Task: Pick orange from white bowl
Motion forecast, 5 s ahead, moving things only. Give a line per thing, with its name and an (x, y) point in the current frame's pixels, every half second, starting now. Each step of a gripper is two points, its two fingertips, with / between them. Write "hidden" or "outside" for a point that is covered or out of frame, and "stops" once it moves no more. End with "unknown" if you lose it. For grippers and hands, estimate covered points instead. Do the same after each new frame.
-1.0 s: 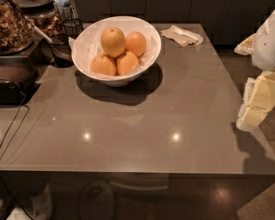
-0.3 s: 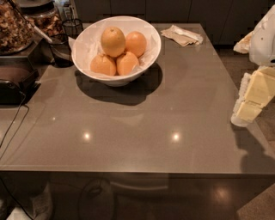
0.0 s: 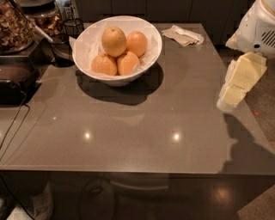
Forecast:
robot gripper: (223, 108)/(227, 45) (208, 90)/(211, 34) (201, 82)/(205, 27) (177, 69)/(187, 22) (153, 57)/(165, 16) (140, 53)/(151, 15) (126, 50)/(138, 14) (115, 47)/(126, 12) (108, 43)/(119, 11) (108, 42)/(119, 11) (110, 43)/(120, 15)

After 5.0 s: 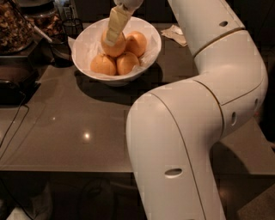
orange: (113, 42) (113, 42) (113, 42) (113, 42) (113, 42) (112, 40) (110, 36) (110, 30) (111, 36) (116, 32) (122, 31)
robot gripper: (110, 43)/(120, 15) (111, 46)/(120, 19) (111, 50)/(119, 24) (110, 54)/(117, 28) (110, 54)/(116, 32) (111, 52)/(115, 32) (108, 48)/(113, 27) (110, 44)/(115, 22) (111, 49)/(116, 27) (115, 47)/(121, 23) (120, 48)/(127, 22)

